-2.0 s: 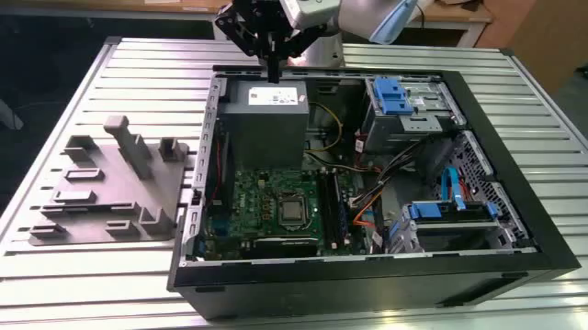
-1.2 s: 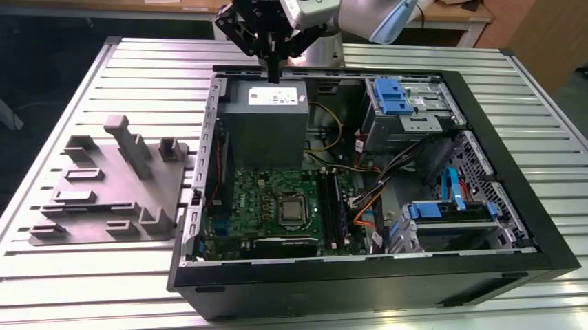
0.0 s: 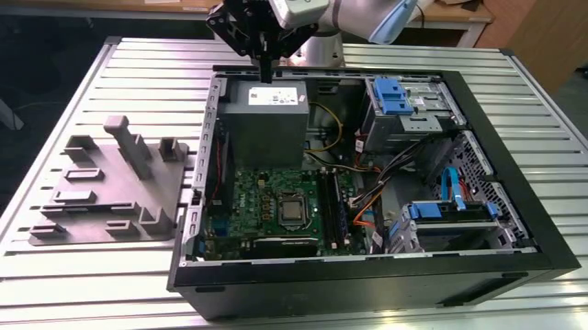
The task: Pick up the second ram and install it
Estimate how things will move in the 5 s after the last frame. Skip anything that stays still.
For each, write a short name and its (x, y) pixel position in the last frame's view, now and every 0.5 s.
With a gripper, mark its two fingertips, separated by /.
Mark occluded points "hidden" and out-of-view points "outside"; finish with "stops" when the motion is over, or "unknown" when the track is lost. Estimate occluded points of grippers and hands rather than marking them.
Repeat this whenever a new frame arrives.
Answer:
gripper: (268, 79)/(268, 79) (261, 79)/(261, 79) (253, 79)/(253, 79) (245, 79)/(245, 79) (238, 78)/(238, 78) (232, 78)/(232, 78) (226, 78)/(226, 78) (221, 78)/(221, 78) (216, 78)/(216, 78) (210, 78)/(210, 78) (204, 79)/(203, 79)

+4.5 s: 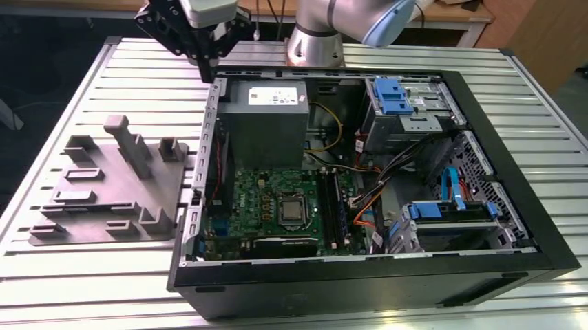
gripper: (210, 78)/(210, 78) (204, 79)/(203, 79) (194, 79)/(194, 79) (182, 79)/(181, 79) (171, 80)/(171, 80) (162, 80)/(161, 80) (153, 81)/(152, 81) (145, 82)/(145, 82) (140, 84)/(140, 84) (136, 86)/(136, 86) (131, 89)/(131, 89)

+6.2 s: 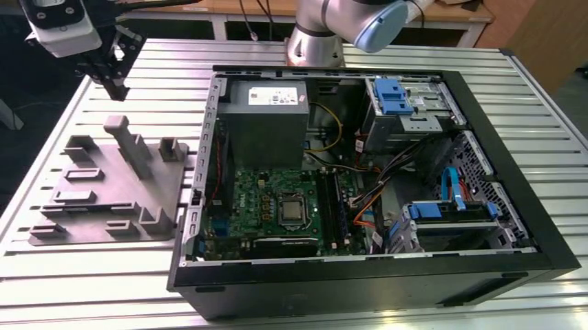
gripper: (121, 96)/(120, 96) (117, 101)/(117, 101) (113, 105)/(113, 105) (109, 109)/(109, 109) (105, 113)/(105, 113) (102, 117)/(102, 117) (98, 121)/(98, 121) (95, 126)/(95, 126) (91, 131)/(91, 131) (88, 135)/(88, 135) (88, 140)/(87, 140)

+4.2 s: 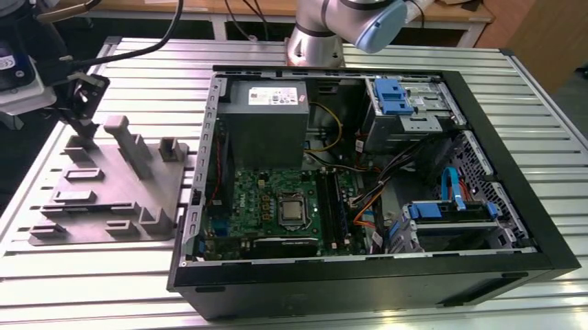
gripper: (90, 133)/(90, 133) (88, 137)/(88, 137) (87, 142)/(87, 142) (84, 146)/(84, 146) (83, 151)/(83, 151) (82, 155)/(82, 155) (81, 159)/(81, 159) stops

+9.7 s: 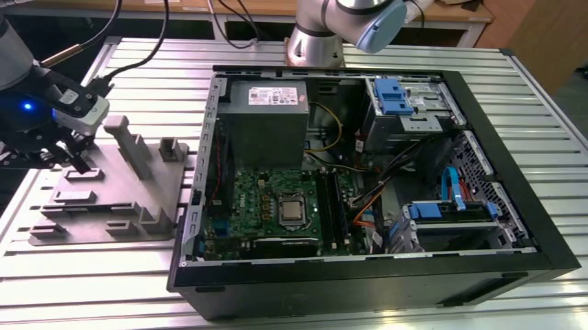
gripper: (82, 169)/(82, 169) (82, 170)/(82, 170) (82, 171)/(82, 171) (82, 172)/(82, 172) (82, 172)/(82, 173) (83, 174)/(83, 174) (83, 175)/(83, 175) (84, 177)/(84, 177) stops

